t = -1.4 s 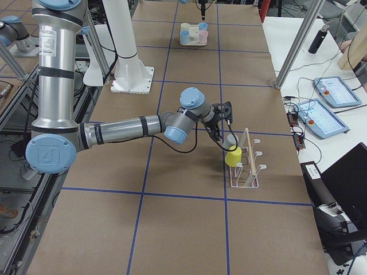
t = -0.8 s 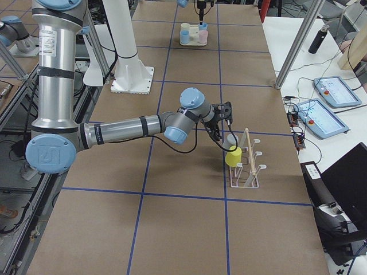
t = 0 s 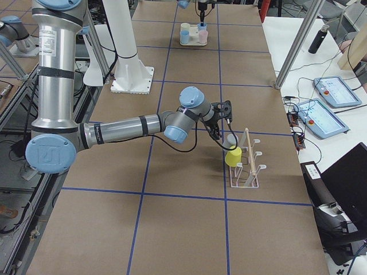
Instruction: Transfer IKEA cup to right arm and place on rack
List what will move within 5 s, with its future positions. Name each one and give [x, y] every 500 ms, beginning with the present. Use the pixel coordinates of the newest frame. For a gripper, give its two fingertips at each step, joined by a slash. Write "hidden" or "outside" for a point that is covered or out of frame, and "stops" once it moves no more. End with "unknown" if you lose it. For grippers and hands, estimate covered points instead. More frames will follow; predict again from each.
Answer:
light blue cup: [202, 28] [208, 27] [214, 25] [215, 26] [211, 30] [207, 34] [202, 36] [197, 34] [195, 33] [194, 33] [194, 36]
robot's left gripper: [202, 26]/[202, 26] [207, 15]/[207, 15] [214, 16]/[214, 16] [215, 29]/[215, 29] [208, 42]/[208, 41] [204, 40]/[204, 40] [199, 39]/[199, 39] [195, 39]/[195, 39] [191, 39]/[191, 39] [190, 40]/[190, 39] [190, 42]/[194, 34]
robot's right gripper: [219, 119]/[220, 136] [219, 117]/[220, 135] [218, 113]/[218, 131] [212, 97]/[210, 115] [206, 73]/[202, 90] [209, 47]/[201, 62] [203, 37]/[195, 51] [202, 34]/[194, 47] [201, 32]/[193, 45] stops

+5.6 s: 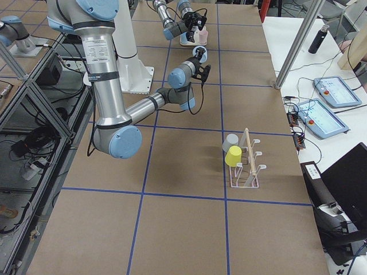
light blue cup: [200, 54] [211, 86] [221, 119] [232, 151] [236, 156] [239, 160] [239, 164] [239, 167] [239, 169] stops
robot's left gripper: [195, 41]/[201, 27] [199, 45]/[204, 32] [199, 47]/[205, 35] [201, 50]/[206, 38] [201, 51]/[206, 39] [201, 52]/[206, 40] [201, 52]/[206, 41] [206, 53]/[209, 44] [217, 46]/[217, 43] [229, 25]/[228, 26] [223, 13]/[221, 18]
robot's right gripper: [205, 53]/[202, 64] [220, 87]/[219, 99] [232, 119]/[233, 132] [233, 142]/[237, 155] [235, 148]/[239, 161] [240, 150]/[244, 163] [240, 156]/[243, 168] [240, 156]/[243, 170] [236, 148]/[240, 165] [231, 133]/[233, 151] [228, 128]/[229, 147]

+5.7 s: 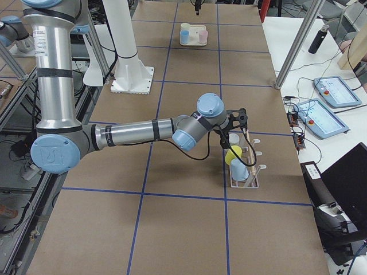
cream white cup: [185, 28] [185, 28] [185, 28] [188, 25] [193, 19] [198, 17] [201, 25] [205, 33] [202, 34] [197, 34] [193, 33]
robot's left gripper: [200, 10]/[199, 15] [191, 18]/[189, 23] [188, 20]/[185, 25] [186, 24]/[185, 26] [187, 22]/[187, 22] [199, 10]/[199, 10] [209, 15]/[209, 15] [204, 33]/[204, 33] [202, 36]/[202, 36] [194, 37]/[194, 36] [189, 38]/[189, 38]
robot's right gripper: [227, 126]/[228, 144] [226, 124]/[227, 142] [225, 123]/[226, 142] [225, 123]/[226, 141] [224, 121]/[226, 139] [223, 112]/[223, 130] [218, 87]/[214, 105] [213, 60]/[207, 76] [207, 40]/[200, 55] [203, 34]/[195, 48] [202, 33]/[194, 47]

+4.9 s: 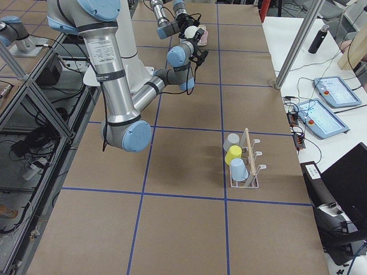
cream white cup: [193, 33] [192, 33] [197, 38] [202, 44] [213, 57] [233, 80] [254, 104] [262, 118] [262, 127] [262, 134] [259, 138]
robot's left gripper: [189, 38]/[190, 38] [189, 38]/[189, 38] [190, 41]/[195, 34] [190, 42]/[197, 29] [199, 42]/[203, 30] [208, 44]/[209, 37] [212, 42]/[212, 38] stops
robot's right gripper: [203, 33]/[195, 47] [201, 33]/[193, 46] [200, 34]/[195, 43] [201, 34]/[196, 43] [214, 53]/[210, 63] [240, 76]/[238, 87] [259, 97]/[260, 108] [263, 116]/[263, 126] [262, 123]/[262, 132] [263, 127]/[263, 136] [260, 129]/[260, 139]

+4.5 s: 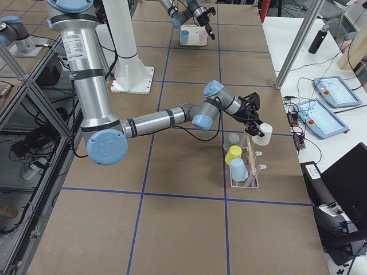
cream white cup: [262, 134] [260, 138] [256, 144] stops
pink cup: [203, 37] [203, 37] [203, 37] [203, 37] [203, 37] [203, 37] [201, 36] [207, 33] [217, 32] [217, 38] [215, 38]
robot's left gripper: [214, 40]/[214, 38] [214, 40]/[214, 38] [215, 36]/[215, 34] [215, 24]/[213, 26] [209, 24]/[206, 29] [204, 29]/[202, 33] [201, 33]/[201, 33] [208, 26]/[208, 26] [216, 28]/[216, 28] [214, 38]/[214, 38] [213, 39]/[214, 39]
robot's right gripper: [263, 126]/[263, 136] [260, 129]/[261, 139] [256, 128]/[256, 141] [251, 122]/[252, 135] [246, 117]/[247, 131] [244, 115]/[244, 130] [243, 115]/[244, 130] [241, 112]/[242, 126] [231, 91]/[229, 107] [215, 64]/[212, 80] [204, 45]/[199, 61]

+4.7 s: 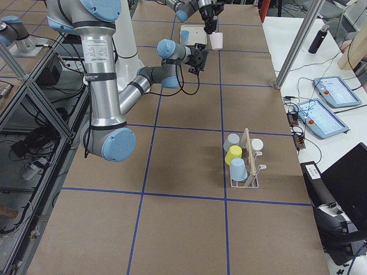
pink cup: [216, 41] [214, 35] [213, 30] [210, 28] [207, 26] [204, 24] [203, 23] [203, 23] [209, 32] [222, 48] [236, 65]
robot's left gripper: [214, 40]/[214, 39] [213, 37]/[213, 37] [210, 32]/[210, 32] [206, 28]/[206, 27] [202, 28]/[202, 27] [200, 27]/[201, 26] [200, 27]/[200, 26] [199, 27]/[200, 25] [195, 30]/[203, 19] [197, 30]/[203, 19] [205, 35]/[208, 27]
robot's right gripper: [209, 56]/[205, 72] [203, 37]/[197, 53] [204, 24]/[197, 39] [205, 22]/[196, 36] [206, 21]/[197, 35] [206, 21]/[198, 34] [207, 21]/[199, 34] [207, 23]/[200, 33] [208, 23]/[201, 32] [218, 37]/[213, 48] [235, 58]/[233, 70]

